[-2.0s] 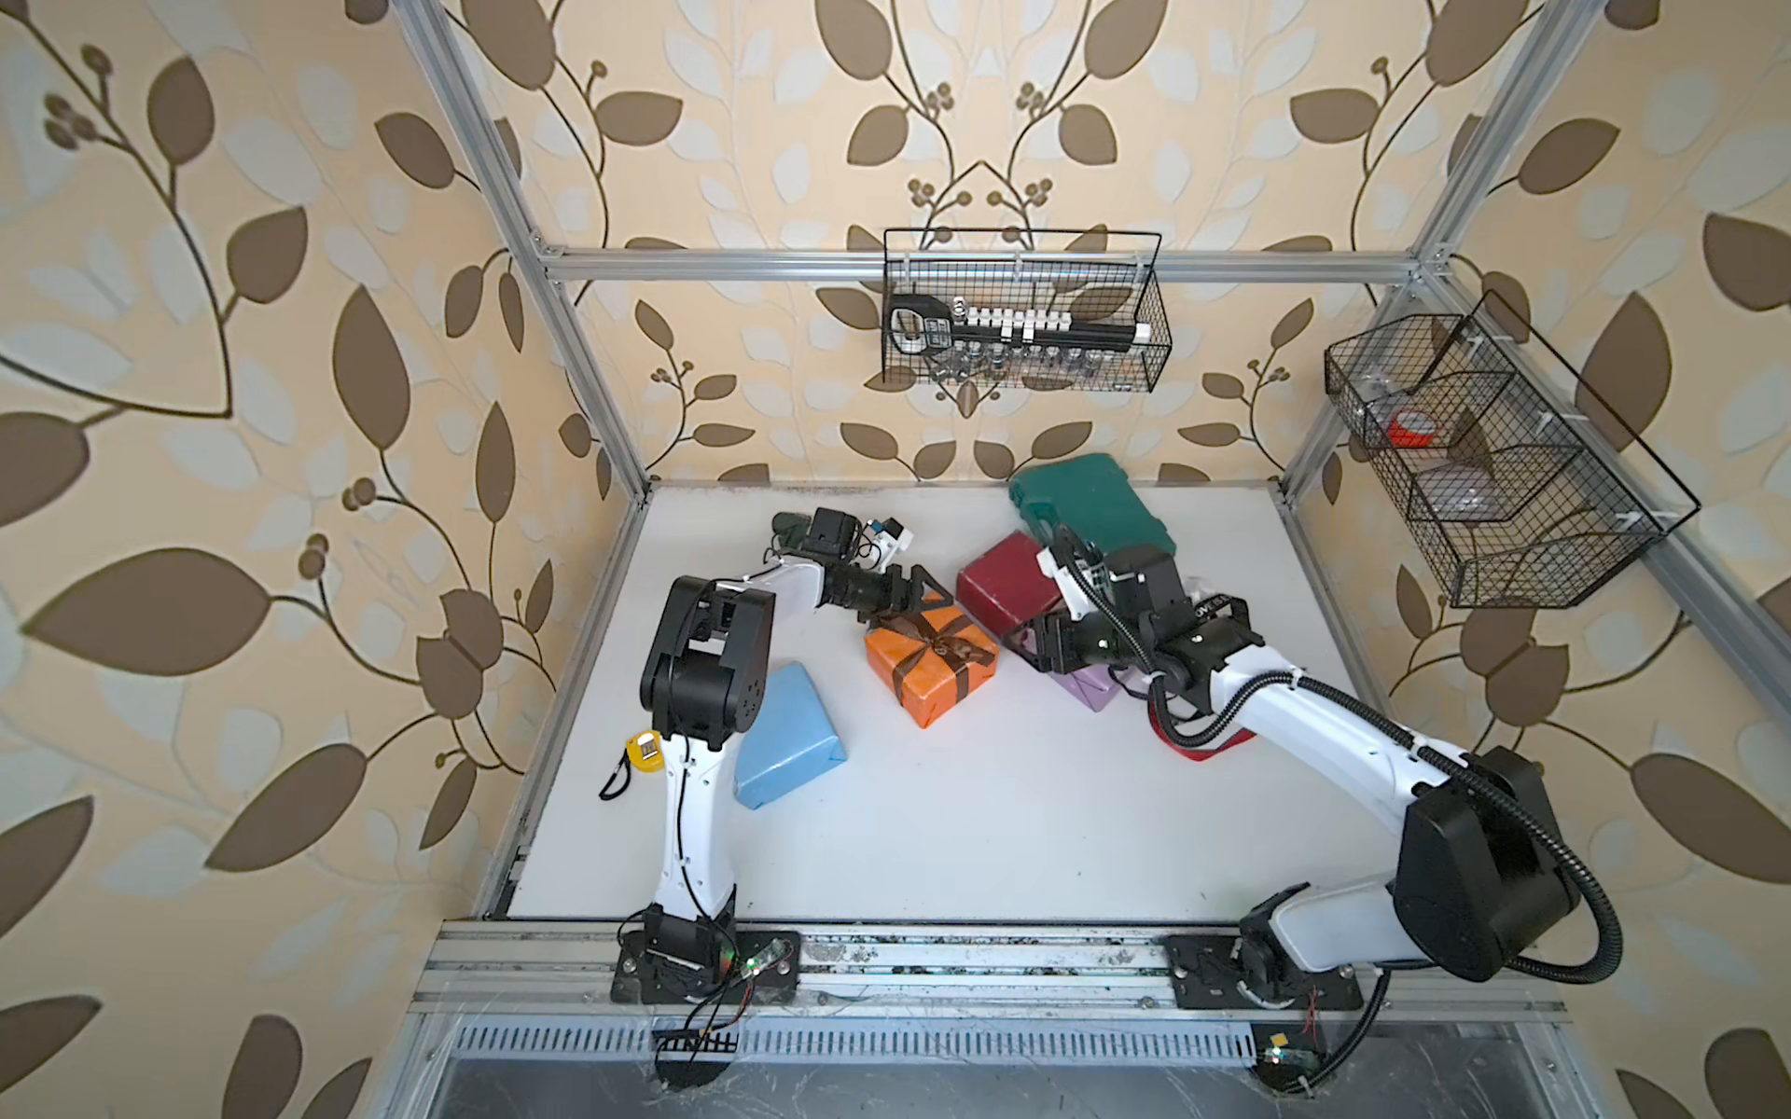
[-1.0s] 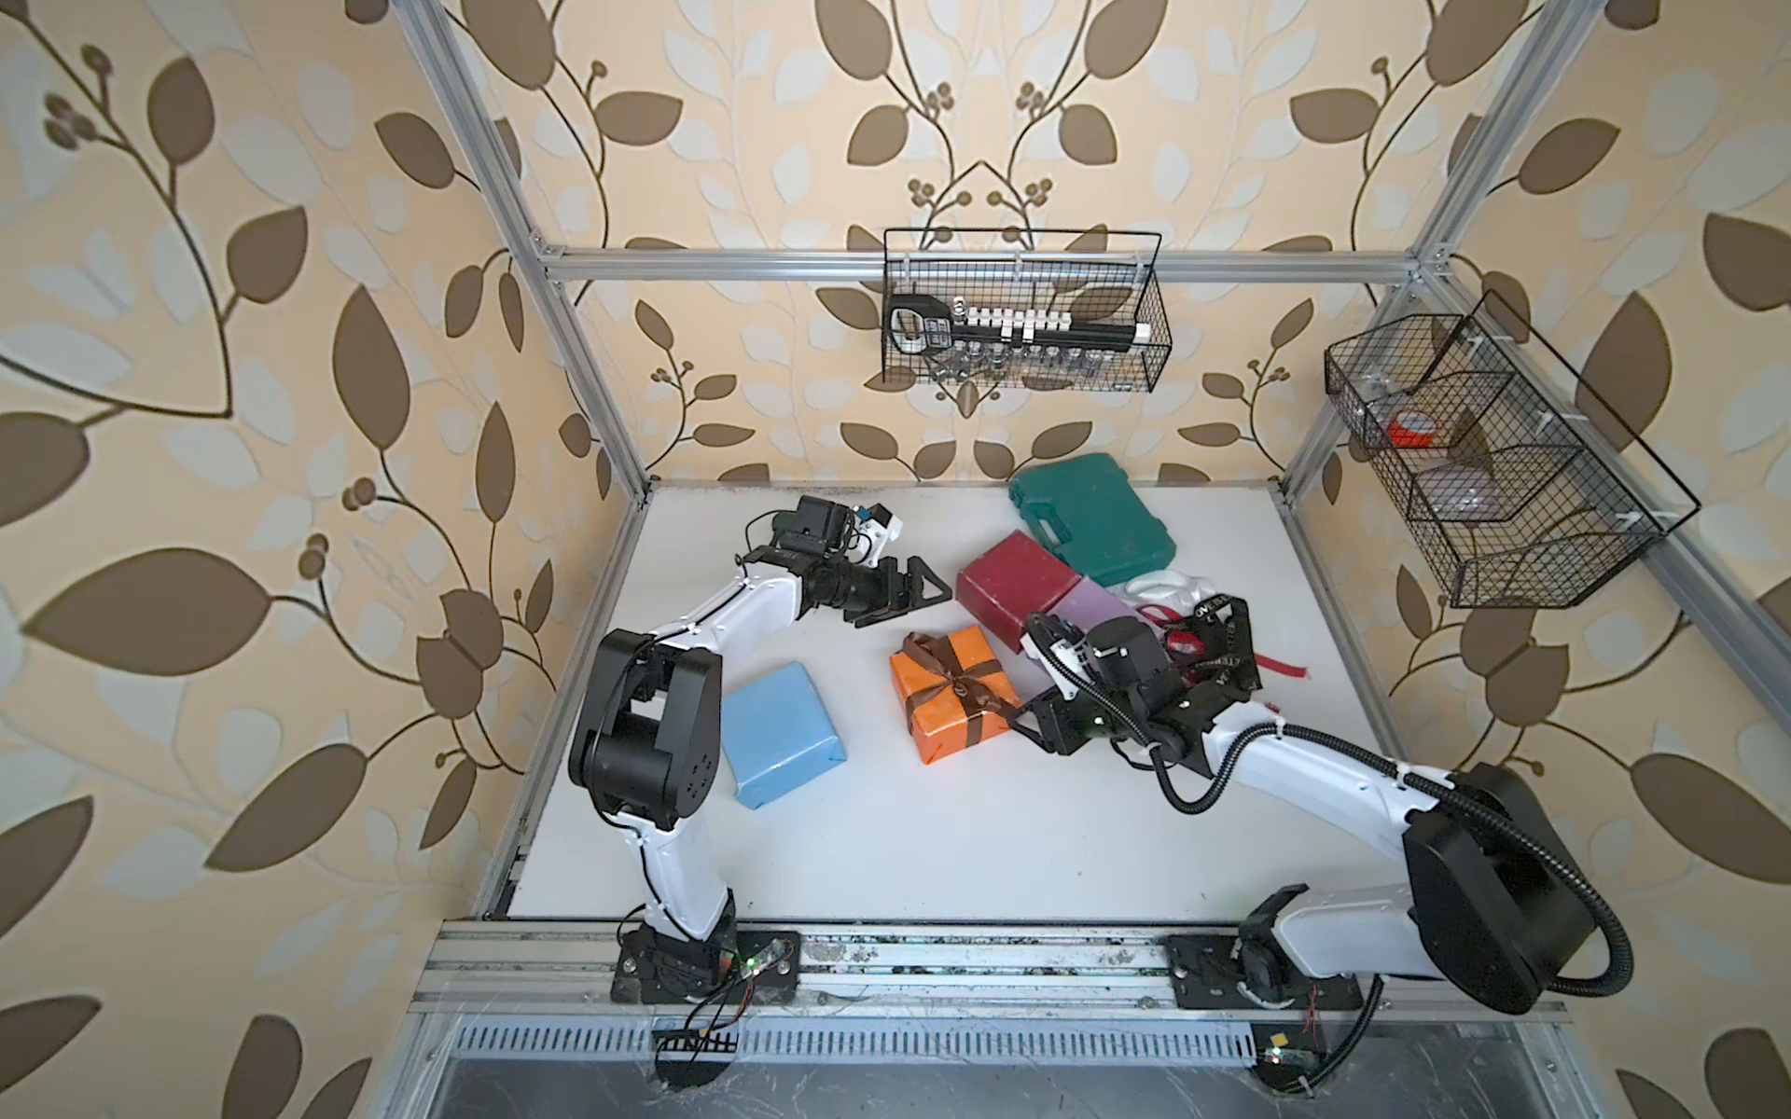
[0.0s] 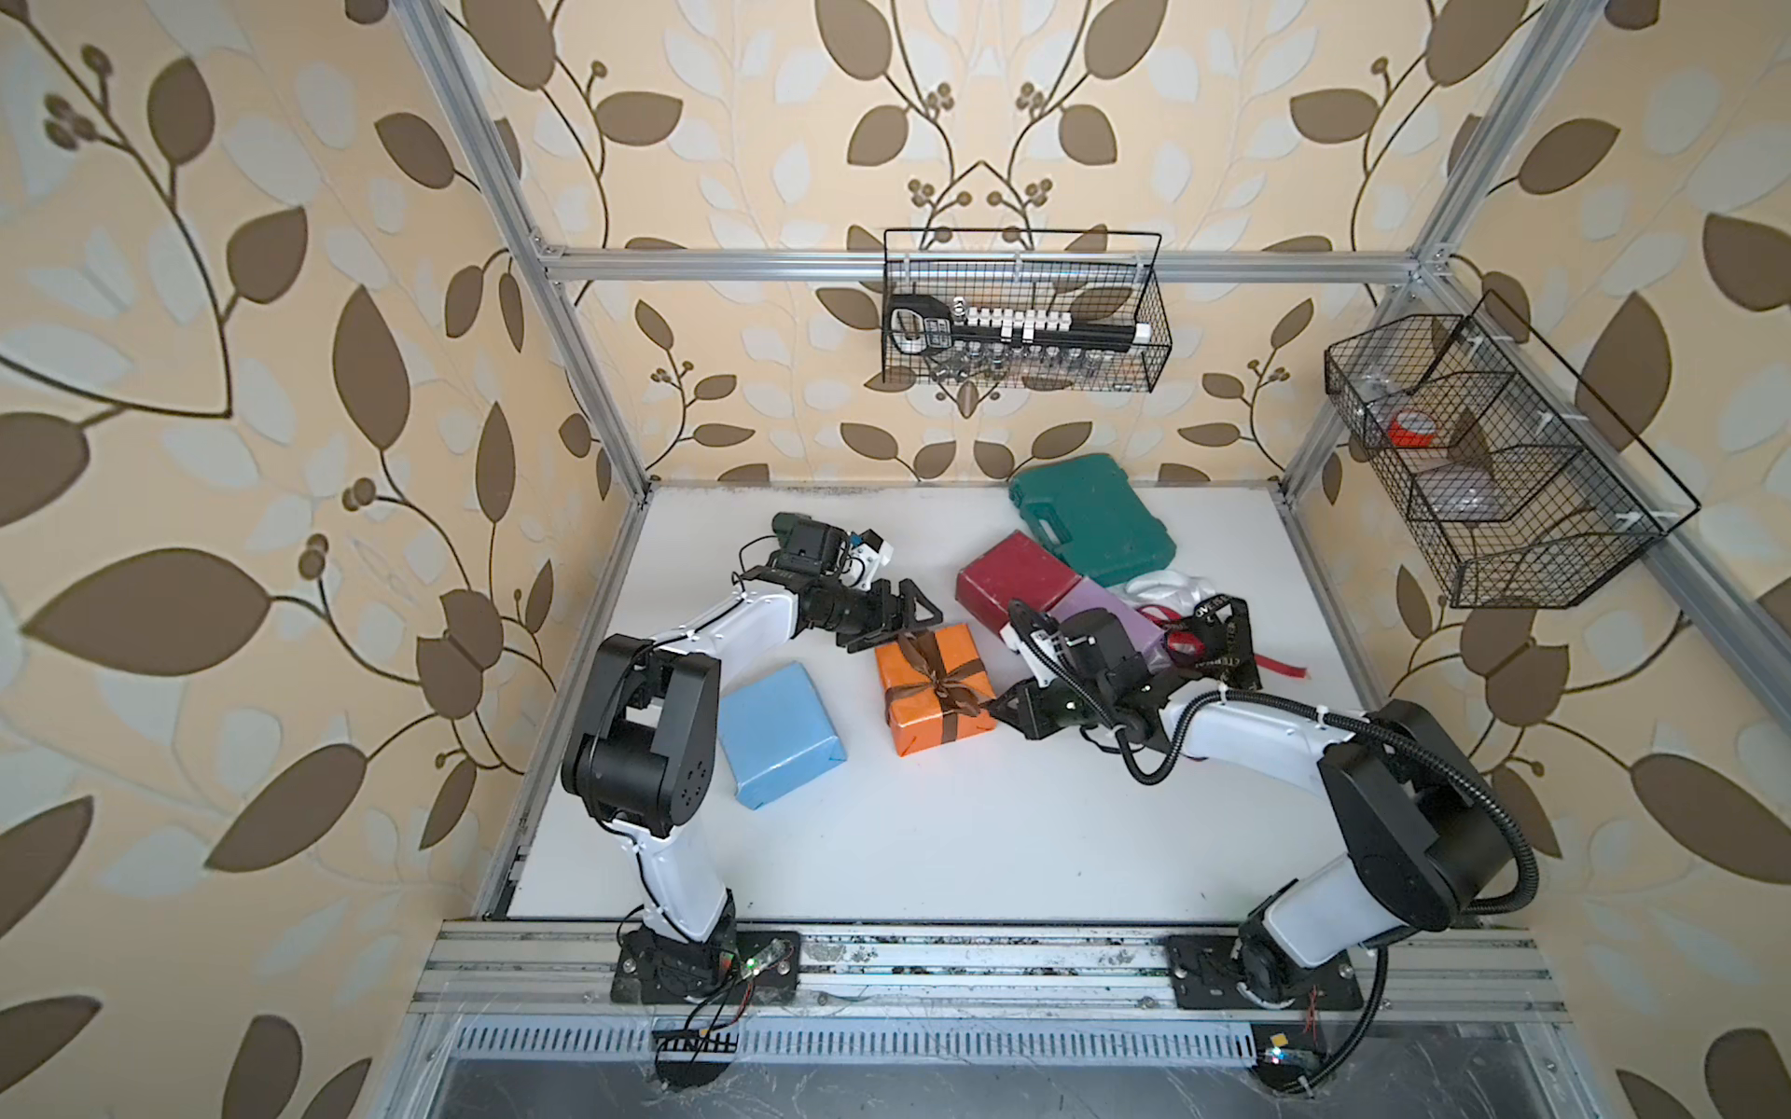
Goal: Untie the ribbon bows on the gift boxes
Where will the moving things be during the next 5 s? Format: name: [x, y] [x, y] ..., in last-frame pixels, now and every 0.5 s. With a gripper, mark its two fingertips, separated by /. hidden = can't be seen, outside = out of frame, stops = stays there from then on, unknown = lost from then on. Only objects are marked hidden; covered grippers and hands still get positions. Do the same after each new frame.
robot's left gripper: [900, 634]/[941, 618] [897, 647]/[938, 629] [897, 658]/[937, 636] [890, 632]/[928, 614] [922, 633]/[936, 628] [931, 628]/[933, 628] [928, 608]/[930, 607] [923, 628]/[925, 628] [912, 687]/[914, 687] [894, 683]/[939, 673] [884, 642]/[933, 638]
robot's right gripper: [991, 710]/[998, 707] [1003, 686]/[1004, 686] [1023, 666]/[1025, 665] [1031, 668]/[1032, 667] stops

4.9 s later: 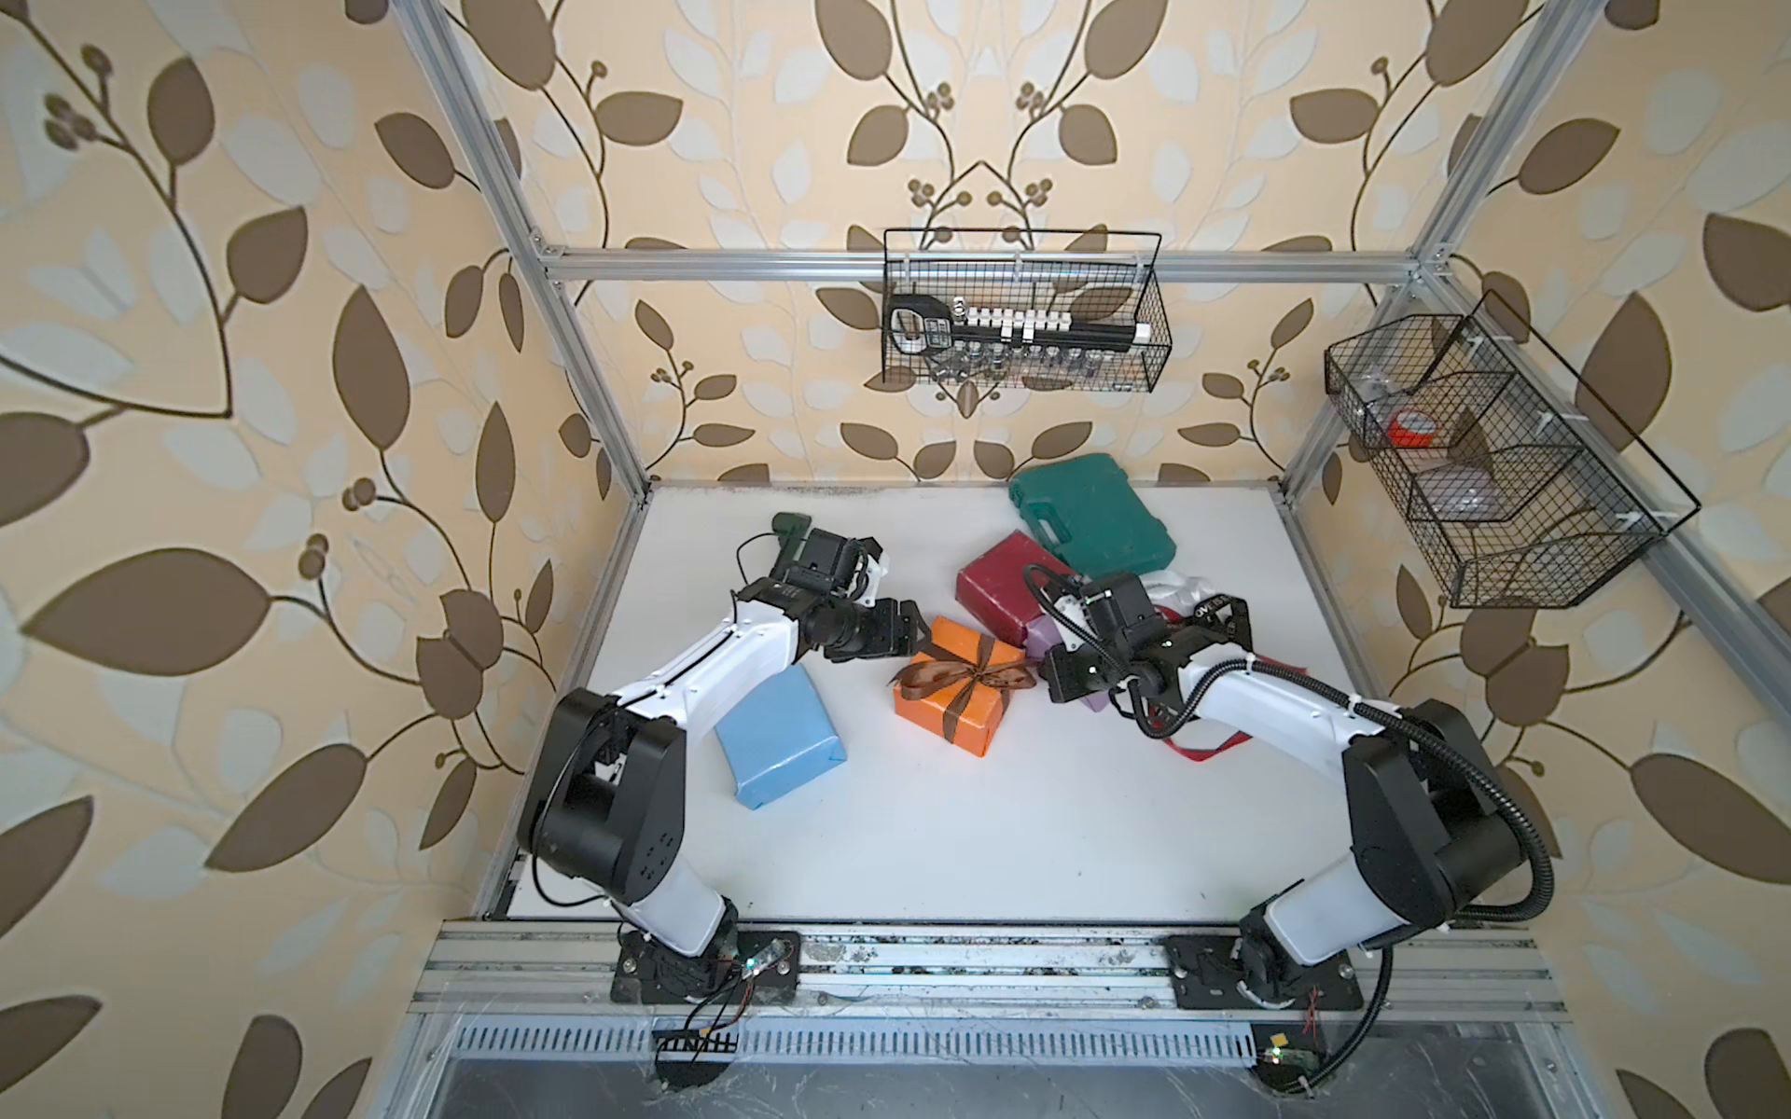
robot's left gripper: [881, 643]/[930, 638] [911, 649]/[943, 648] [930, 646]/[932, 646] [932, 633]/[938, 633] [919, 679]/[949, 677] [970, 718]/[999, 716] [930, 701]/[977, 697] [884, 724]/[923, 709] [908, 710]/[938, 691] [927, 708]/[936, 702] [921, 729]/[952, 717]

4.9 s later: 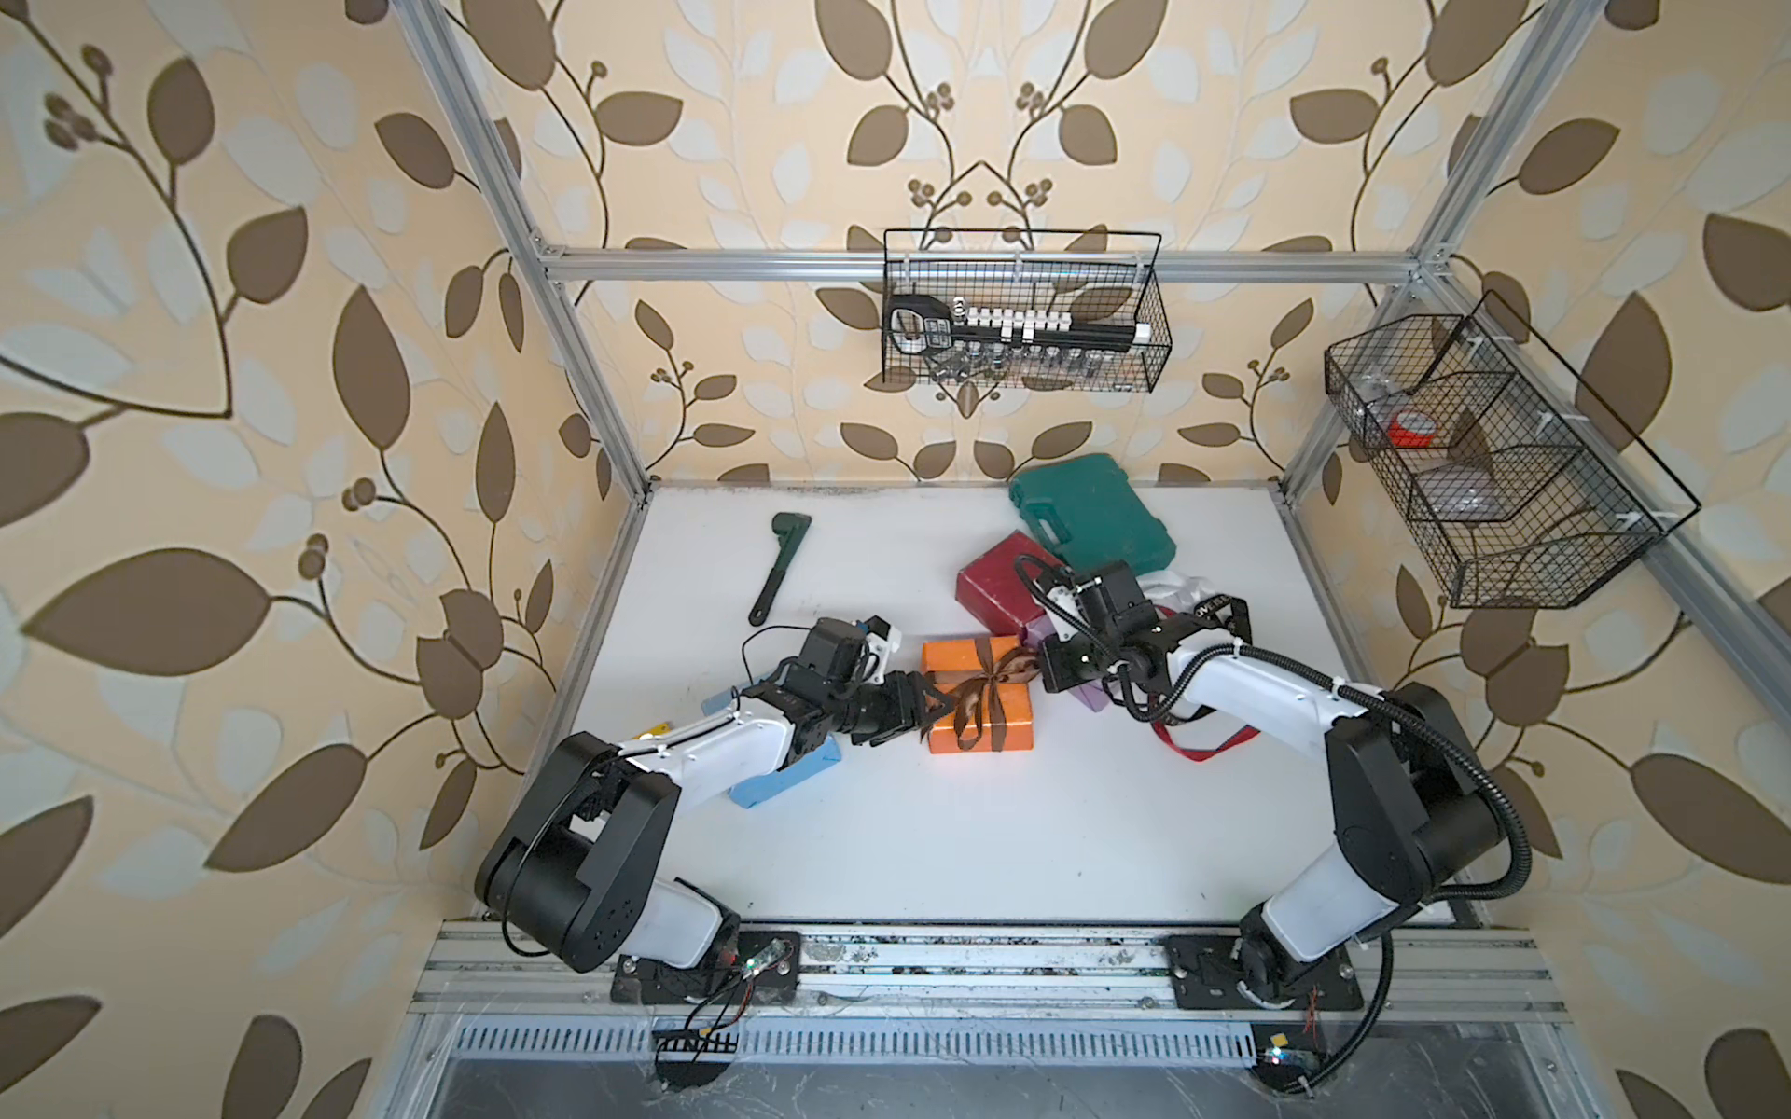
robot's left gripper: [922, 719]/[951, 707] [922, 730]/[943, 724] [931, 703]/[933, 703] [862, 659]/[864, 658] [797, 639]/[799, 638] [792, 655]/[833, 621] [882, 703]/[931, 689] [900, 712]/[950, 700] stops
robot's right gripper: [1035, 662]/[1036, 662] [1036, 661]/[1037, 660] [1038, 664]/[1039, 664] [1086, 658]/[1087, 657] [1175, 635]/[1177, 635] [1105, 641]/[1142, 644] [989, 690]/[1008, 685] [981, 685]/[996, 683] [964, 688]/[976, 686] [951, 667]/[955, 670] [971, 612]/[971, 615]

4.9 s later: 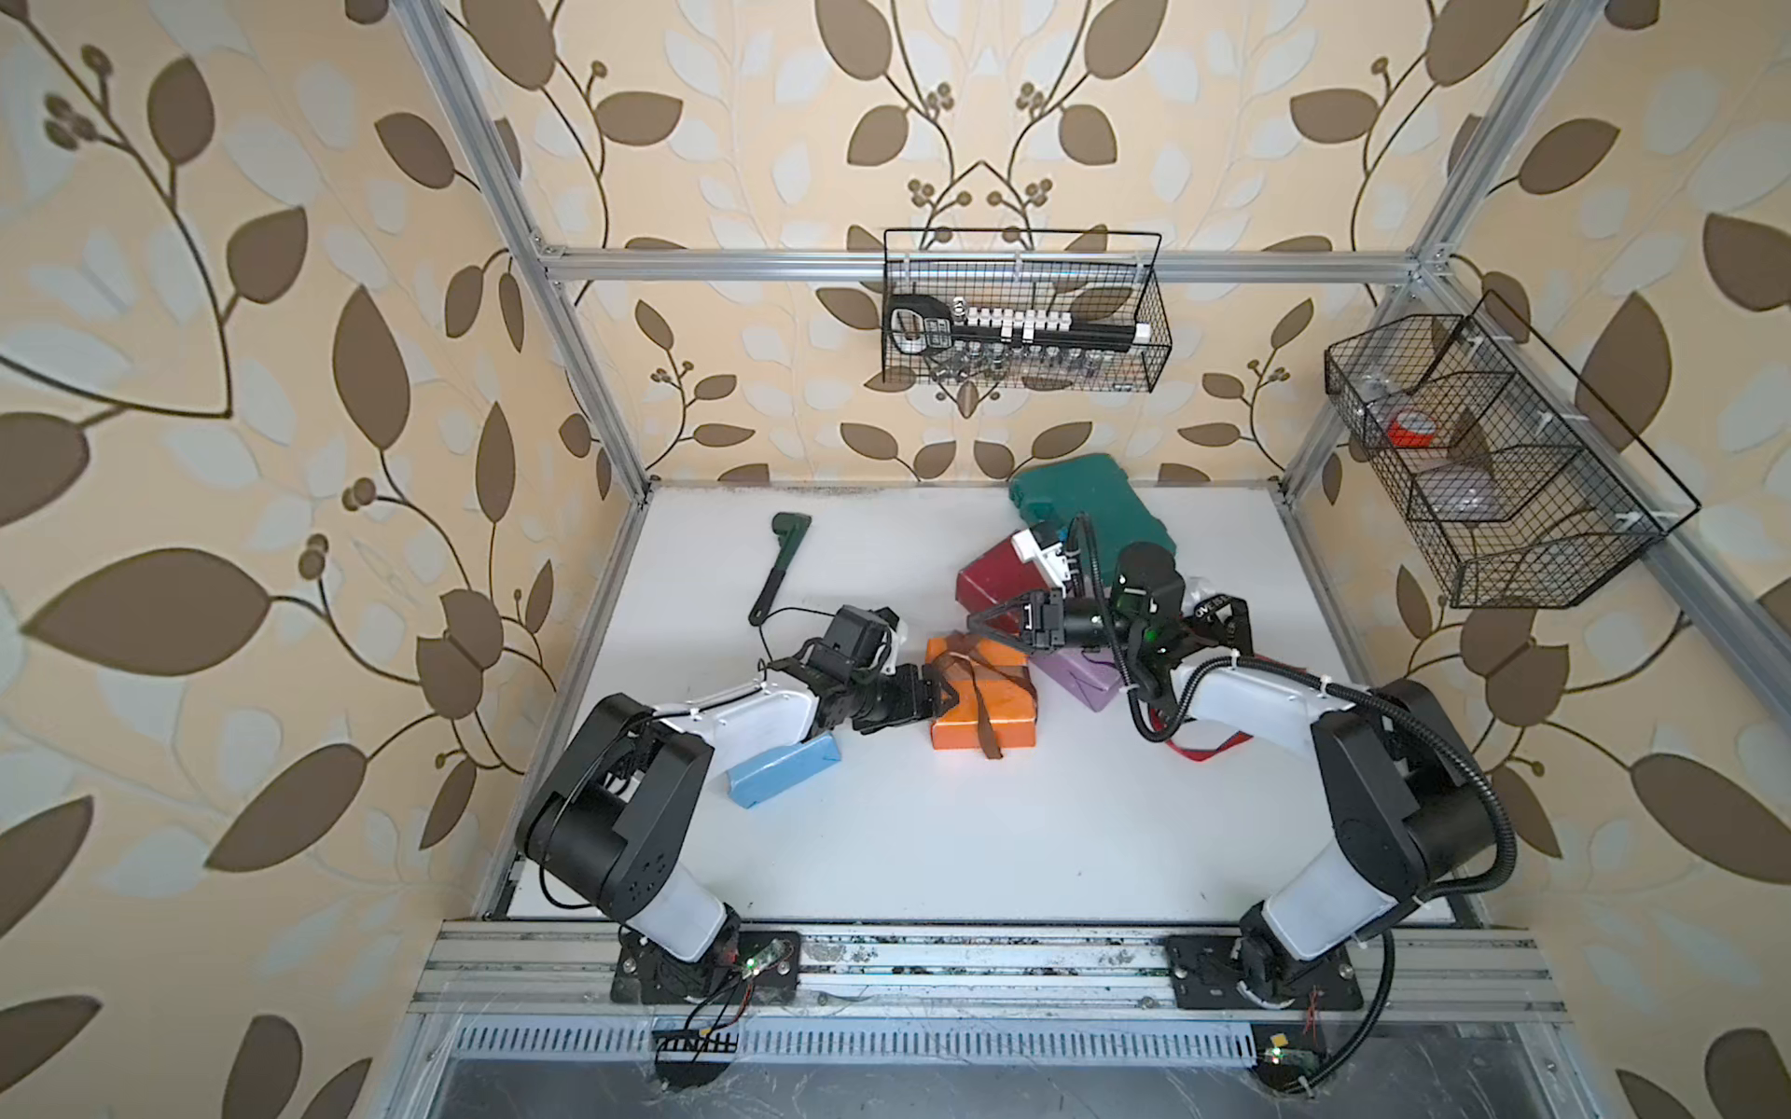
robot's left gripper: [908, 712]/[956, 700] [911, 712]/[960, 699] [945, 690]/[988, 678] [947, 687]/[989, 674] [944, 688]/[988, 674] [930, 700]/[978, 685] [925, 702]/[974, 688] [918, 704]/[970, 692] [934, 602]/[983, 588] [963, 630]/[1007, 616] [918, 693]/[966, 679]
robot's right gripper: [968, 621]/[968, 624] [985, 595]/[988, 595] [990, 645]/[997, 645] [991, 693]/[1008, 688] [977, 694]/[978, 694] [978, 661]/[977, 662] [1043, 570]/[1038, 570] [1080, 633]/[1094, 639] [1085, 726]/[1108, 729] [1036, 755]/[1051, 758] [1012, 693]/[1028, 695]

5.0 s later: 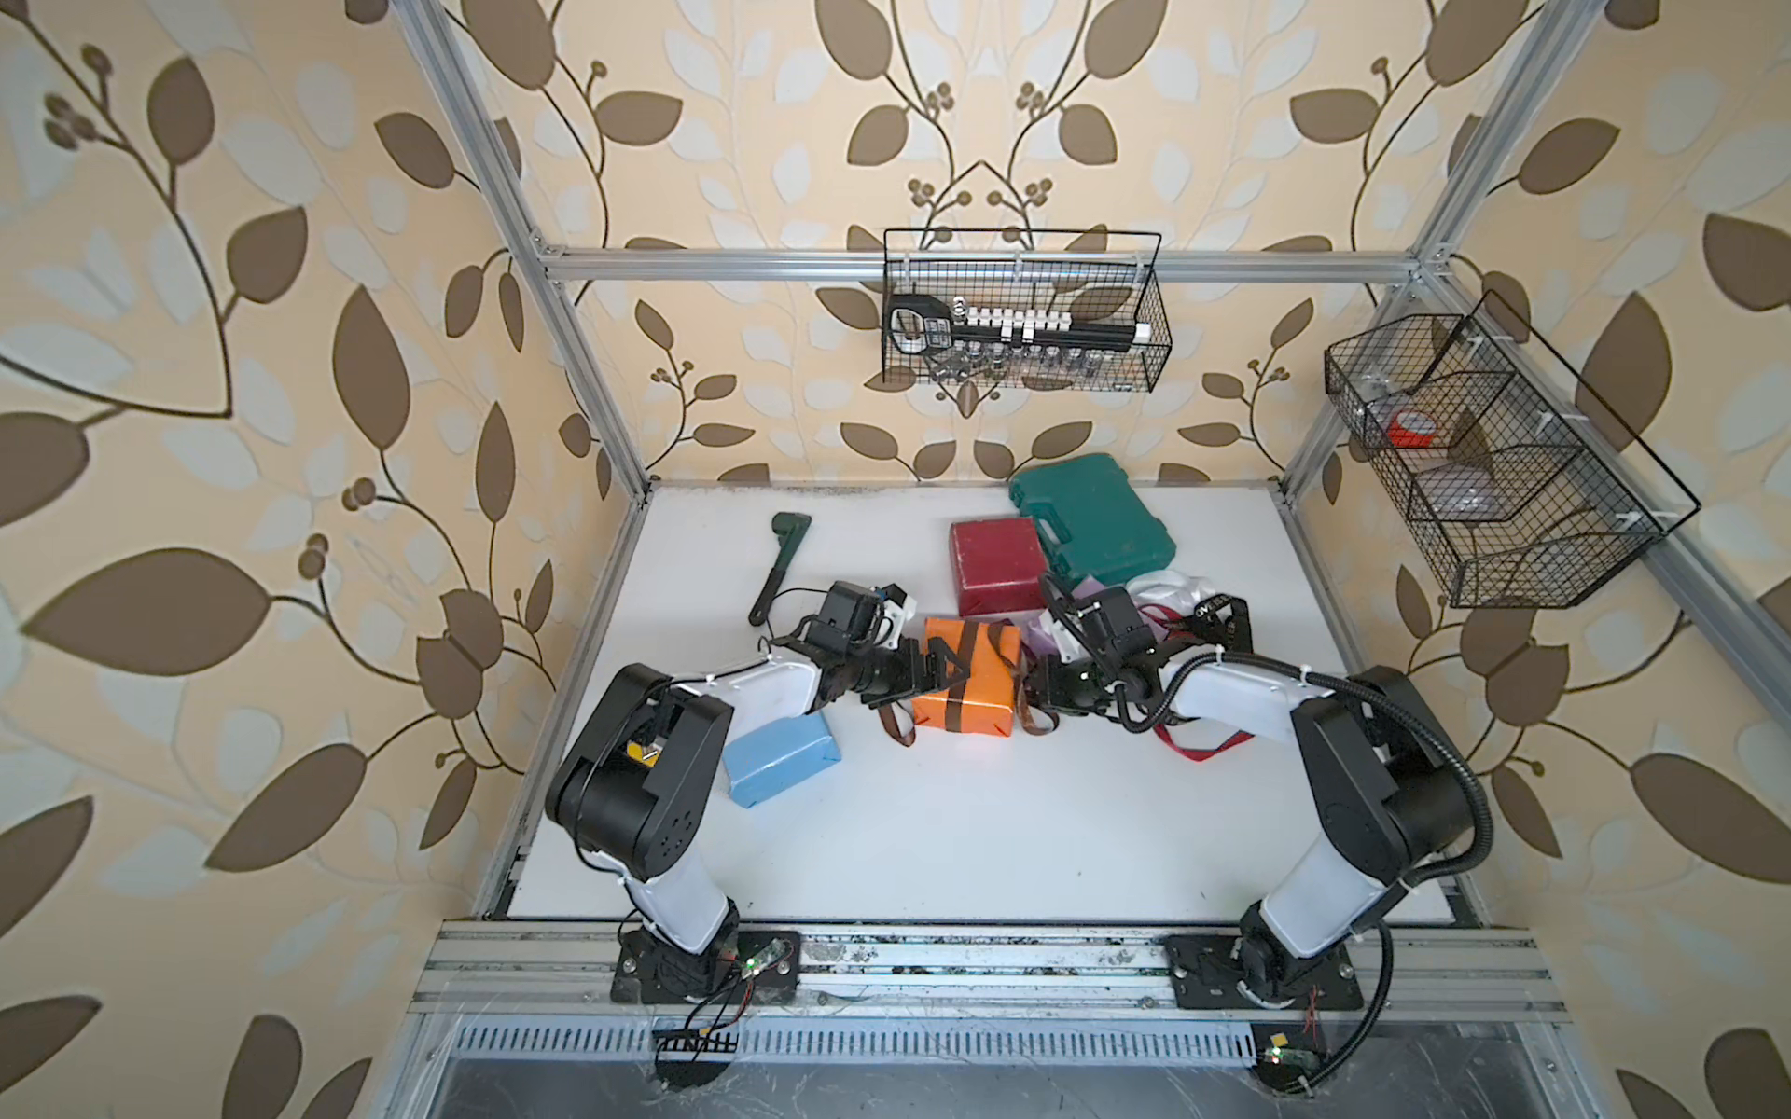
brown ribbon: [960, 683] [946, 683] [943, 685] [942, 687] [940, 688] [941, 684] [942, 680] [939, 675] [944, 649] [939, 670] [945, 656]
robot's left gripper: [921, 688]/[970, 674] [870, 691]/[924, 674] [872, 689]/[913, 670] [882, 693]/[921, 675] [890, 692]/[925, 676] [889, 692]/[925, 676] [888, 693]/[925, 676] [890, 695]/[930, 677] [889, 697]/[930, 679] [895, 673]/[938, 654] [904, 684]/[949, 667]
robot's right gripper: [1016, 695]/[1031, 698] [1022, 664]/[1043, 665] [958, 661]/[980, 657] [936, 679]/[952, 677] [924, 678]/[933, 680] [934, 677]/[935, 678] [931, 656]/[932, 657] [928, 609]/[928, 609] [936, 571]/[936, 571] [936, 557]/[936, 558] [938, 529]/[939, 530]

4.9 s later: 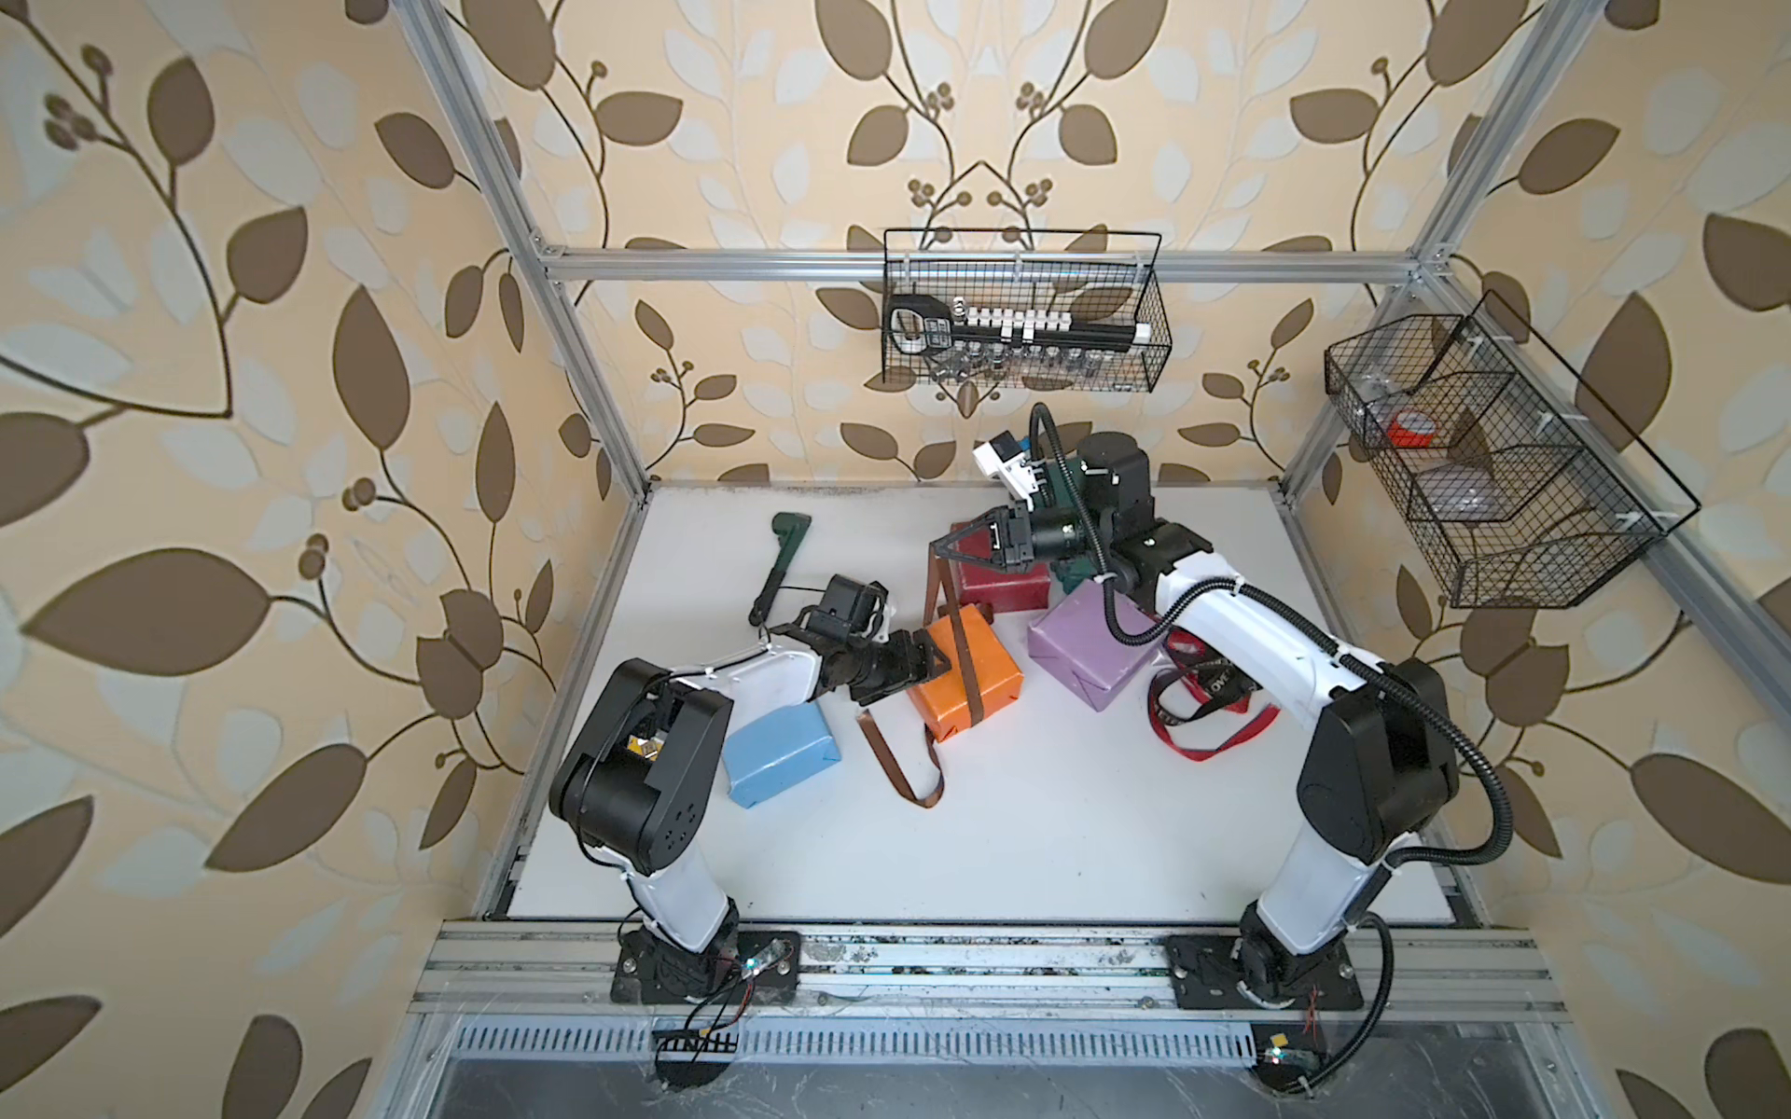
brown ribbon: [943, 666] [954, 617] [973, 563] [1007, 510] [1053, 467] [1094, 436] [1120, 461] [1136, 543] [1134, 613] [1099, 622] [1077, 624]
robot's left gripper: [903, 684]/[948, 666] [904, 684]/[949, 667] [903, 685]/[949, 668] [905, 685]/[951, 669] [906, 685]/[952, 669] [907, 684]/[953, 668] [908, 684]/[953, 668] [909, 685]/[955, 669] [912, 626]/[969, 622] [1016, 553]/[1071, 593] [1028, 491]/[1090, 520]
robot's right gripper: [937, 546]/[937, 546] [951, 472]/[951, 472] [989, 395]/[989, 395] [1031, 325]/[1031, 325] [1124, 264]/[1124, 265] [1182, 218]/[1182, 218] [1267, 179]/[1266, 179] [1260, 278]/[1260, 278] [1197, 406]/[1197, 406] [1064, 449]/[1065, 449] [1068, 442]/[1068, 442]

